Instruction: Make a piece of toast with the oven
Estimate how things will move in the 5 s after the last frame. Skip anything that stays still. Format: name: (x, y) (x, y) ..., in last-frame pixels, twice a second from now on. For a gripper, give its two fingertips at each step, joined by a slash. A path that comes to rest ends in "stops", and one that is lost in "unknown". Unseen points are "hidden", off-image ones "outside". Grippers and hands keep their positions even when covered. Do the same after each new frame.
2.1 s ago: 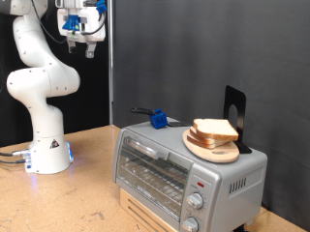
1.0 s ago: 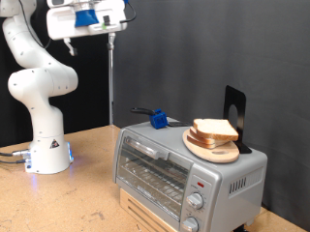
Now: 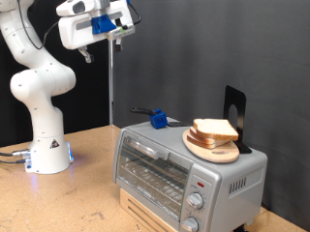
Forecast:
glass toaster oven door: (152, 174) (152, 174) (152, 174) (152, 174) (152, 174) (152, 174) (152, 174) (151, 175) (146, 178) (141, 180) (137, 183)
gripper: (92, 61)/(117, 52) (96, 63)/(118, 51) (96, 71)/(121, 58) (90, 89)/(116, 76) (86, 99)/(113, 85) (101, 115)/(127, 104) (106, 129)/(132, 120) (106, 145)/(133, 136) (102, 148)/(129, 140) (88, 154)/(117, 147) (77, 168)/(107, 162)

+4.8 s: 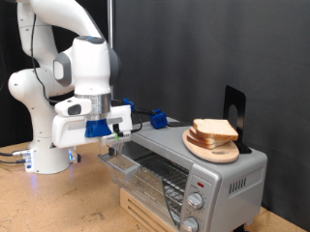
glass toaster oven door: (138, 182) (135, 185) (134, 187) (133, 188) (130, 192) (126, 202) (123, 209) (121, 216) (120, 221) stops
gripper: (80, 161)/(110, 155) (73, 174)/(104, 169) (77, 176)/(107, 169) (79, 173)/(109, 165) (68, 175)/(99, 172) (57, 184)/(89, 185) (49, 203)/(82, 205) (48, 222)/(81, 224) outside outside (42, 227)/(77, 225)

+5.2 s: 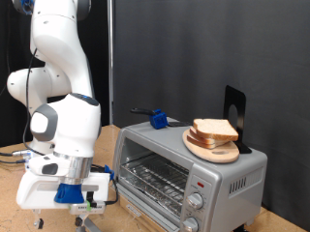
gripper: (42, 227)/(77, 225) (42, 216)/(78, 212) (38, 188)/(74, 178) (32, 156)/(68, 141) (53, 139)/(83, 121) (83, 102)/(99, 95) (106, 90)/(115, 82) (128, 57)/(128, 57) (139, 47)/(137, 47) (137, 48)/(135, 47) (141, 67)/(136, 62)

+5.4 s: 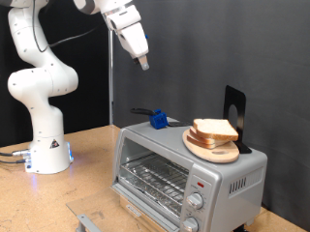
spatula with blue grip block: (159, 119) (159, 119) (159, 119) (159, 119) (159, 119) (159, 119) (159, 119) (159, 119) (159, 117) (159, 116) (157, 101)
gripper: (145, 68)/(139, 63) (149, 70)/(142, 64) (152, 85)/(145, 79) (153, 98)/(146, 92) (157, 107)/(150, 101) (160, 116)/(153, 109) (162, 121)/(154, 114) (163, 123)/(155, 115) (161, 122)/(156, 116) (161, 120)/(157, 116) (159, 105)/(155, 101)

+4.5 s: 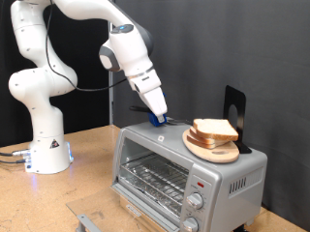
spatula with blue grip block: (159, 116) (157, 101) (155, 95) (143, 94) (137, 97) (129, 105) (125, 109) (124, 110) (123, 104) (123, 100) (132, 102)
gripper: (161, 120)/(157, 116) (159, 105)/(155, 101) (159, 98)/(158, 93) (136, 97)/(140, 91) (129, 102)/(137, 95) (119, 112)/(128, 104) (116, 115)/(125, 108) (115, 116)/(123, 109) (115, 107)/(123, 100) (113, 104)/(120, 97) (123, 102)/(131, 96)

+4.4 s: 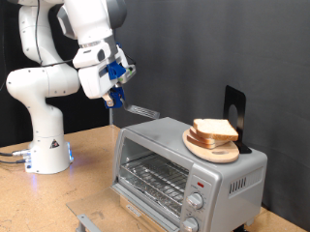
spatula with blue grip block: (121, 100) (130, 102) (140, 104) (149, 107) (153, 109) (156, 111) (157, 112) (159, 112) (161, 112) (166, 114) (170, 115)
gripper: (113, 104)/(120, 97) (121, 103)/(129, 96) (132, 105)/(140, 98) (141, 110)/(149, 104) (145, 113)/(153, 106) (148, 115)/(156, 108) (149, 115)/(157, 108) (150, 116)/(158, 109) (153, 116)/(161, 109) (157, 117)/(165, 110) (161, 118)/(169, 111)

